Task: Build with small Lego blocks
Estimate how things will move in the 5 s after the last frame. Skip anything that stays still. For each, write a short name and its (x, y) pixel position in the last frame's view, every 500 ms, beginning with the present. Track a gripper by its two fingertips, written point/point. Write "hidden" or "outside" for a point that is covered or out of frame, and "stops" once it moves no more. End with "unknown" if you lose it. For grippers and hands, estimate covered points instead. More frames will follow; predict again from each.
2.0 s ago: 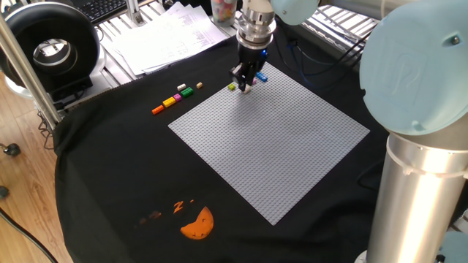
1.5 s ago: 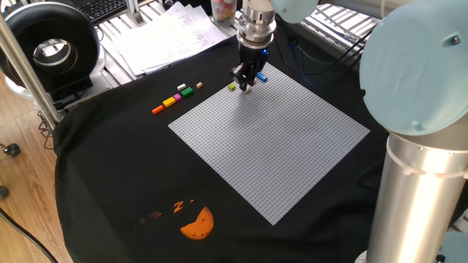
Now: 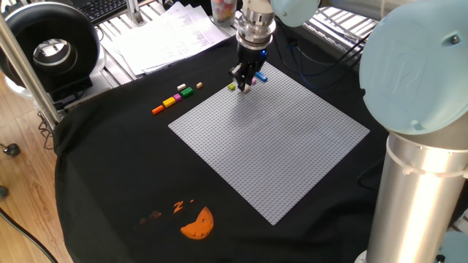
gripper: (241, 89)/(247, 85) (240, 88)/(246, 84) (239, 88)/(246, 84) (239, 89)/(245, 85) (236, 90)/(248, 82) (234, 87)/(246, 79) (226, 80)/(236, 74) (207, 78)/(217, 72) (195, 79)/(205, 73) (190, 81)/(200, 76) (191, 84)/(200, 79)

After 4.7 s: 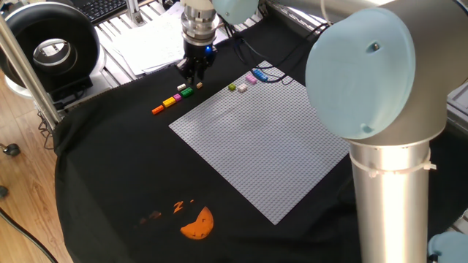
small tan Lego brick: (199, 85) (200, 85) (201, 85) (201, 85) (203, 84) (207, 83) (212, 83) (219, 85) (224, 90) (228, 91) (231, 90)
gripper: (190, 83)/(200, 78) (193, 85)/(201, 80) (195, 85)/(203, 81) (197, 85)/(203, 82) (201, 83)/(203, 82) (204, 82)/(206, 80) (211, 82)/(213, 81) (219, 85)/(221, 84) (223, 91)/(224, 90) (225, 92)/(227, 91) (228, 90)/(231, 88)

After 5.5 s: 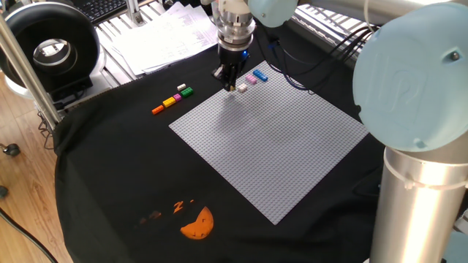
small tan Lego brick: (231, 88) (228, 89) (225, 91) stops
gripper: (228, 89)/(230, 87) (225, 89)/(227, 87) (222, 90)/(225, 88) (221, 91)/(224, 89) (221, 91)/(223, 90) (221, 91)/(223, 90) (221, 91)/(223, 89) (220, 90)/(223, 89) (219, 91)/(221, 90) (219, 91)/(221, 90) (214, 92)/(226, 83)

